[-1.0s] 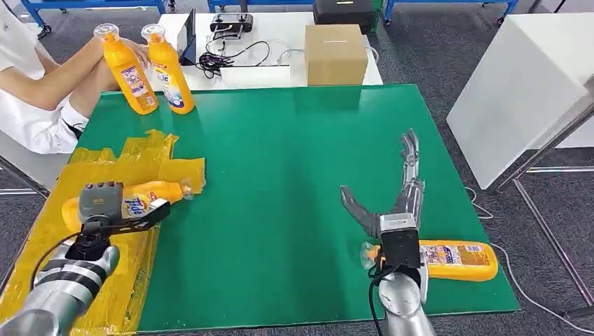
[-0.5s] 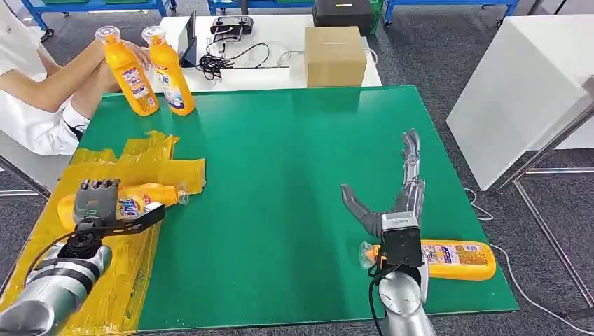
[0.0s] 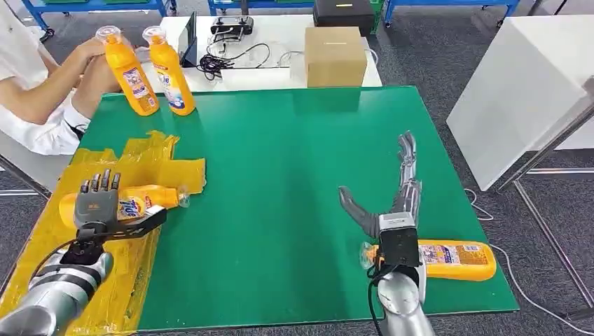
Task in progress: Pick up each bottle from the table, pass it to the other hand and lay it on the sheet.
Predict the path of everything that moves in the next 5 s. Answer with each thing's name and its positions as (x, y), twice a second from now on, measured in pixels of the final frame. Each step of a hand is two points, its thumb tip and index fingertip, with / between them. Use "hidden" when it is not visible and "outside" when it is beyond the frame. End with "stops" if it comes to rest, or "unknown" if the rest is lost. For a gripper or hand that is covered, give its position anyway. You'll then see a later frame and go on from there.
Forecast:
orange detergent bottle: (121, 205) (128, 206) (143, 202) (154, 199) (154, 199) (154, 199) (153, 198) (151, 198) (142, 201) (135, 179) (146, 123)
left robot hand: (129, 221)/(118, 174) (140, 223)/(125, 174) (154, 222)/(139, 176) (168, 219)/(152, 174) (188, 212)/(165, 162) (195, 224)/(153, 158) (202, 231)/(157, 162) (209, 237)/(165, 168) (215, 237)/(172, 168) (219, 235)/(177, 167) (222, 235)/(182, 167)
right robot hand: (341, 187)/(409, 133) (339, 189)/(406, 134) (339, 188)/(405, 133) (339, 189)/(404, 134) (338, 195)/(401, 139) (338, 213)/(380, 151) (368, 239)/(391, 178) (405, 267)/(412, 210) (424, 276)/(428, 225) (429, 271)/(435, 226) (433, 268)/(437, 226)
human hand on the left: (111, 45)/(121, 51) (63, 58)/(73, 64) (77, 69)/(86, 73) (93, 72)/(102, 77) (122, 49)/(132, 56) (107, 40)/(118, 36) (106, 85)/(112, 86) (111, 142)/(111, 153) (112, 174)/(104, 193) (113, 158)/(111, 185) (130, 119)/(149, 145)

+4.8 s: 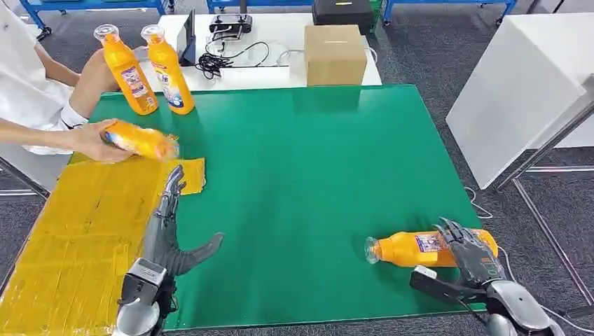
orange detergent bottle: (139, 140) (156, 98) stops
orange detergent bottle: (433, 249) (432, 249) (404, 219) (376, 189) (347, 160) (312, 161) (239, 187) (212, 193) (198, 192) (184, 187) (168, 179)
left robot hand: (222, 235)/(181, 167) (223, 235)/(183, 168) (237, 234)/(205, 165) (252, 233)/(228, 162) (266, 232)/(251, 160) (272, 229)/(257, 156) (255, 228)/(239, 154) (241, 220)/(221, 164) (229, 211)/(204, 177) (210, 204)/(188, 174) (187, 198)/(173, 160)
right robot hand: (432, 269)/(435, 226) (436, 267)/(439, 227) (401, 241)/(414, 208) (365, 215)/(389, 188) (329, 189)/(364, 168) (294, 194)/(329, 172) (240, 223)/(262, 189) (222, 230)/(236, 192) (213, 229)/(223, 191) (220, 226)/(238, 174) (238, 220)/(272, 148)
human hand on the left: (116, 122)/(131, 153) (150, 115)/(175, 132) (134, 92)/(153, 107) (117, 69)/(130, 82) (100, 46)/(108, 57) (96, 26)/(103, 22) (101, 23)/(110, 16) (103, 27)/(113, 22) (104, 32)/(115, 29) (113, 35)/(125, 34) (127, 37)/(140, 39)

